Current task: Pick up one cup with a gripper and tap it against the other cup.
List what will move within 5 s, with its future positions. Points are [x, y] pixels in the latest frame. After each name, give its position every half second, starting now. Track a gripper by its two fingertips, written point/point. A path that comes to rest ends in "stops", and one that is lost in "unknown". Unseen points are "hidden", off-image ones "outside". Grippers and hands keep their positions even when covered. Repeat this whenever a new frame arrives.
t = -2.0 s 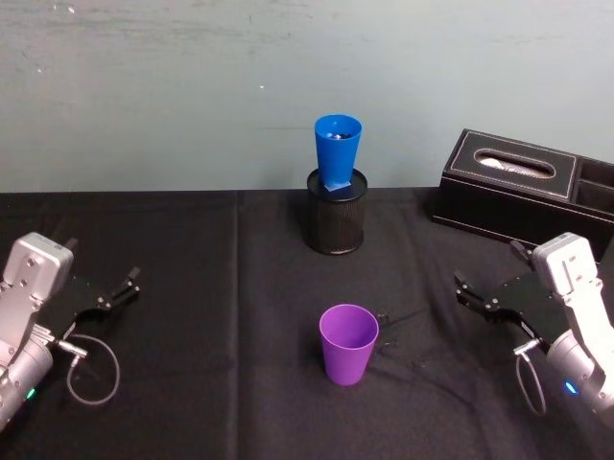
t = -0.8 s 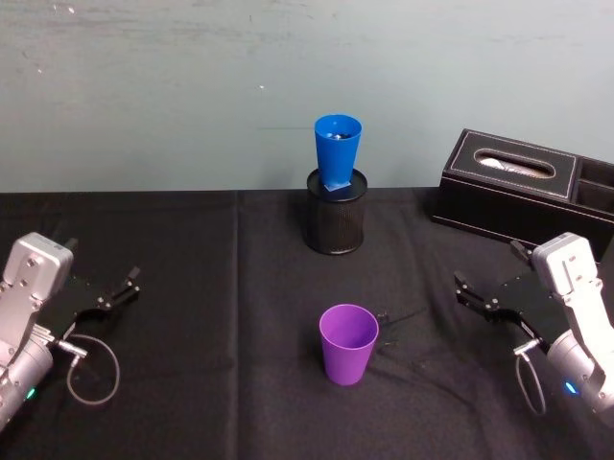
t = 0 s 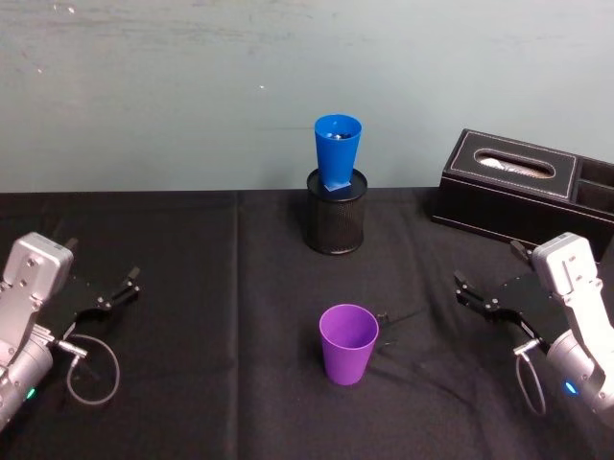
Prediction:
robot's right gripper: [459, 272]/[511, 242] [459, 272]/[511, 243] [459, 272]/[511, 242] [459, 272]/[511, 242] [458, 265]/[511, 236] [469, 277]/[521, 245] [427, 365]/[463, 316] [369, 371]/[403, 324] [356, 365]/[389, 318] [339, 362]/[373, 316] [330, 355]/[364, 310]

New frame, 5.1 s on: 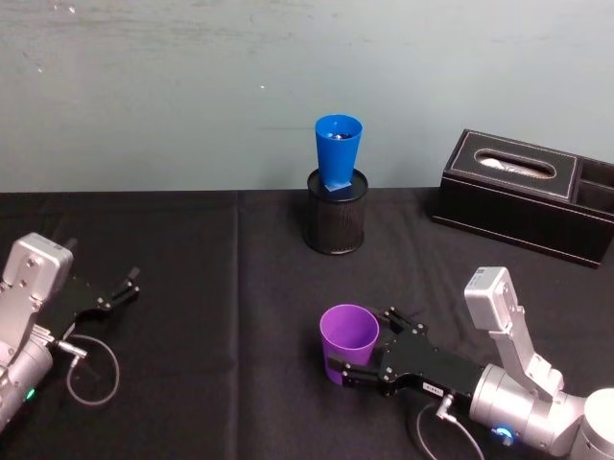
purple plastic cup: [347, 343] [347, 343] [347, 343] [347, 337] [349, 322] [350, 297] [347, 246] [349, 233] stops
robot's right gripper: [330, 355]/[364, 310] [327, 352]/[362, 308] [328, 351]/[362, 308] [331, 346]/[357, 313] [332, 344]/[357, 313] [337, 296]/[362, 268] [338, 239]/[363, 209] [340, 230]/[365, 200] stops

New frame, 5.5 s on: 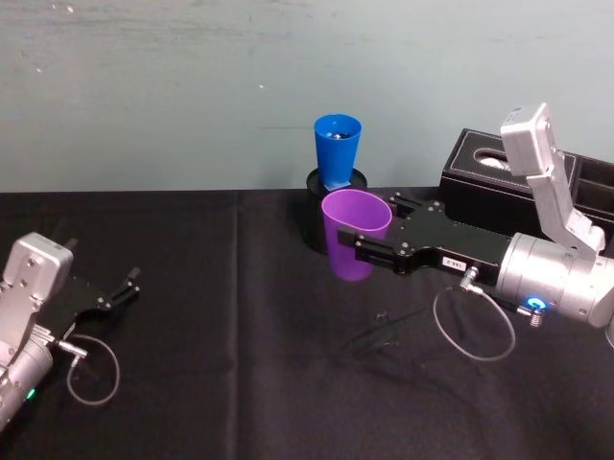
purple plastic cup: [355, 233] [355, 233] [355, 233] [353, 226] [350, 218] [348, 209] [347, 191] [348, 176] [350, 170] [348, 166] [345, 164]
robot's right gripper: [340, 229]/[365, 199] [340, 229]/[365, 199] [340, 229]/[365, 199] [340, 229]/[365, 199] [340, 227]/[365, 198] [333, 198]/[360, 175] [331, 182]/[359, 164] [332, 165]/[361, 148] [334, 158]/[364, 142] stops

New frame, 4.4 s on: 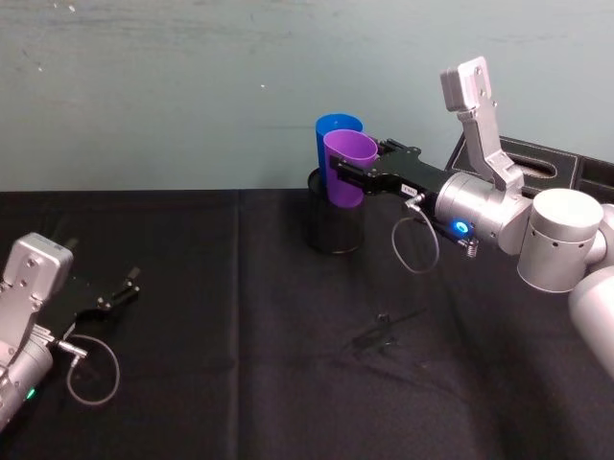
purple plastic cup: [348, 167] [345, 164] [343, 162] [342, 160] [341, 157] [341, 156] [343, 156] stops

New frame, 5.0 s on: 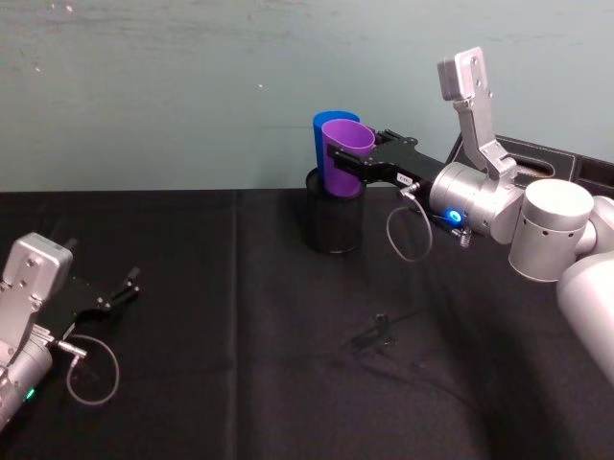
purple plastic cup: [346, 156] [346, 156] [346, 156] [348, 158] [351, 162] [356, 185] [356, 219] [360, 245] [353, 253] [345, 258] [346, 258]
robot's right gripper: [331, 144]/[361, 130] [331, 144]/[361, 130] [331, 144]/[361, 130] [329, 145]/[359, 130] [335, 150]/[365, 135] [341, 175]/[370, 156] [341, 211]/[369, 190] [346, 238]/[372, 213] [339, 251]/[365, 221] [335, 256]/[361, 225] [335, 256]/[361, 225]

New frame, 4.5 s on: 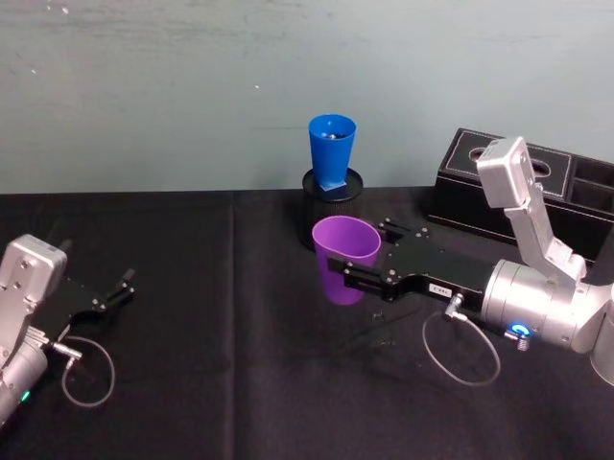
purple plastic cup: [345, 258] [346, 258] [346, 258] [346, 258] [346, 258] [348, 263] [352, 275] [360, 314] [359, 339] [360, 348] [360, 351]
robot's right gripper: [335, 256]/[361, 225] [335, 256]/[361, 225] [336, 255]/[361, 224] [336, 255]/[362, 224] [336, 255]/[361, 224] [336, 255]/[361, 224] [337, 267]/[362, 235] [348, 318]/[371, 283] [345, 345]/[368, 310] [346, 351]/[369, 317] [346, 356]/[369, 322]

